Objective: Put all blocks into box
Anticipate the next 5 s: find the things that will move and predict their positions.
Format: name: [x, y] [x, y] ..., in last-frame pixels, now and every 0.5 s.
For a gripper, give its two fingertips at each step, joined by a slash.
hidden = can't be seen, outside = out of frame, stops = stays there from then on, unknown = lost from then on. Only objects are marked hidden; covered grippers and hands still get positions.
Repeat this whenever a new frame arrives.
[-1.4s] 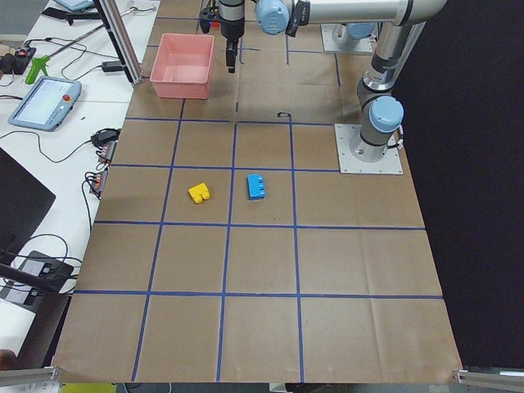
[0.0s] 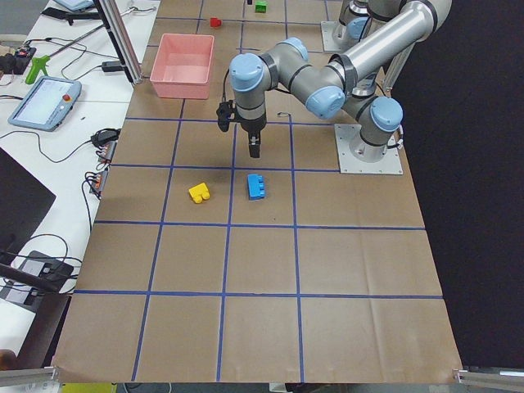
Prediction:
robot's left gripper: [256, 156]/[257, 133] [260, 161]/[267, 139] [257, 157]/[277, 142] [252, 163]/[276, 155] [253, 170]/[276, 164] [253, 175]/[276, 170] [250, 181]/[272, 178] [248, 184]/[270, 181] [248, 185]/[269, 182] [247, 186]/[267, 184] [249, 187]/[263, 185]
robot's right gripper: [250, 7]/outside outside outside outside outside [258, 4]/outside [259, 8]/outside [262, 10]/[261, 2] [264, 12]/[263, 4] [265, 11]/[264, 6] [262, 3]/[262, 1]

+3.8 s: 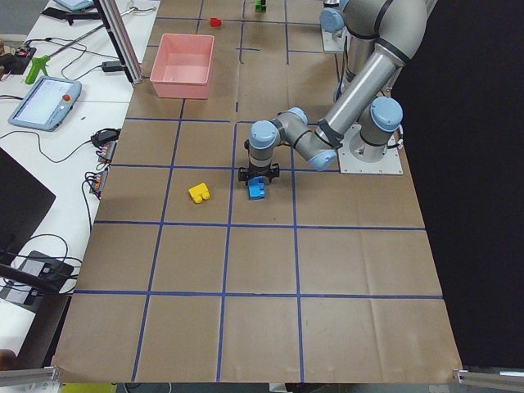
blue block: [255, 187] [255, 187] [255, 187] [252, 187] [247, 186] [241, 184] [232, 168] [223, 152] [209, 124] [196, 95] [189, 75]
green block: [260, 6] [260, 4] [260, 2] hidden hidden hidden hidden [183, 38] [186, 53] [189, 67] [190, 73]
robot's left gripper: [248, 184]/[269, 181] [247, 186]/[268, 183] [249, 187]/[263, 185] [248, 187]/[262, 186] [242, 187]/[257, 186] [232, 185]/[247, 184] [222, 175]/[237, 172] [214, 155]/[228, 148] [206, 136]/[217, 125] [189, 108]/[195, 96] [176, 76]/[178, 64]
robot's right gripper: [263, 12]/[262, 3] [265, 12]/[264, 6] [263, 6]/[263, 2] outside outside outside [196, 11]/[196, 11] [187, 31]/[185, 30] [193, 33]/[182, 27] [198, 22]/[188, 15] [206, 10]/[202, 1]

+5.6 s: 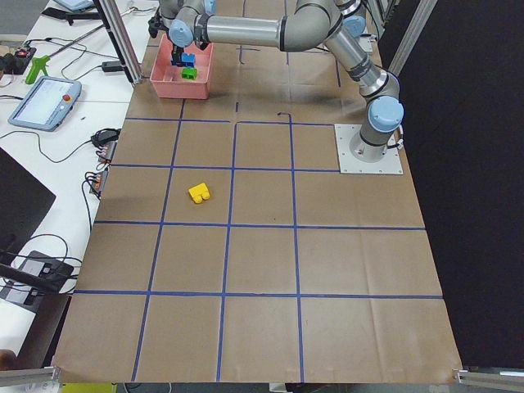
blue block: [187, 60] [188, 68] [189, 77] [190, 80] hidden hidden hidden hidden [190, 80] stops
red block: hidden hidden hidden hidden hidden [215, 19] [208, 18] [192, 24] [175, 30] [177, 33] [178, 37]
robot's left gripper: [179, 67]/[181, 57] [185, 70]/[187, 61] [178, 68]/[182, 54] [166, 72]/[167, 56] [169, 112]/[165, 94] [172, 162]/[165, 143] [192, 182]/[177, 166] [205, 191]/[189, 177] [205, 197]/[189, 184] [209, 201]/[193, 187] [209, 201]/[196, 189]
robot's right gripper: [211, 18]/[212, 8] [213, 22]/[215, 12] [211, 26]/[213, 16] [214, 30]/[215, 20] [216, 30]/[217, 23] [217, 27]/[217, 23] [212, 12]/[212, 9] [191, 19]/[190, 17] [177, 39]/[175, 37] [179, 43]/[176, 39] [182, 43]/[179, 38]

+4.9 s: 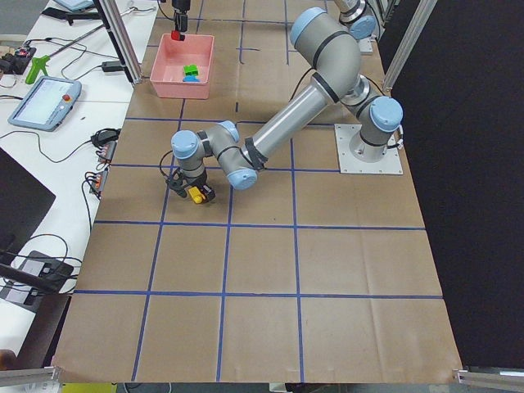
yellow block: [198, 193] [192, 182] [186, 172] [179, 143] [172, 99] [177, 76] [182, 59] [173, 66] [165, 74] stops
red block: [178, 35] [178, 44] [178, 52] hidden hidden hidden hidden hidden [178, 56] stops
robot's left gripper: [210, 200]/[196, 188] [207, 200]/[197, 190] [201, 192]/[191, 181] [184, 153]/[178, 141] [178, 102]/[176, 90] [184, 74]/[183, 62] [187, 68]/[186, 58] [178, 68]/[177, 53] [181, 61]/[180, 46] [192, 72]/[193, 56] [225, 74]/[228, 58]
robot's right gripper: [182, 43]/[178, 37] [182, 43]/[179, 37] [188, 27]/[185, 21] [215, 4]/outside outside outside outside outside stops

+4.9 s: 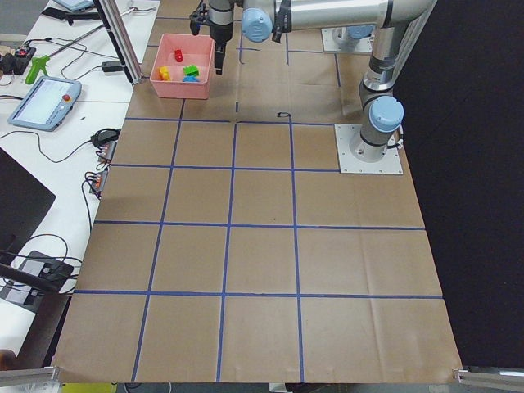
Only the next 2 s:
robot's left gripper: [217, 76]/[219, 60] [238, 69]/[241, 53] [243, 68]/[247, 52] stops

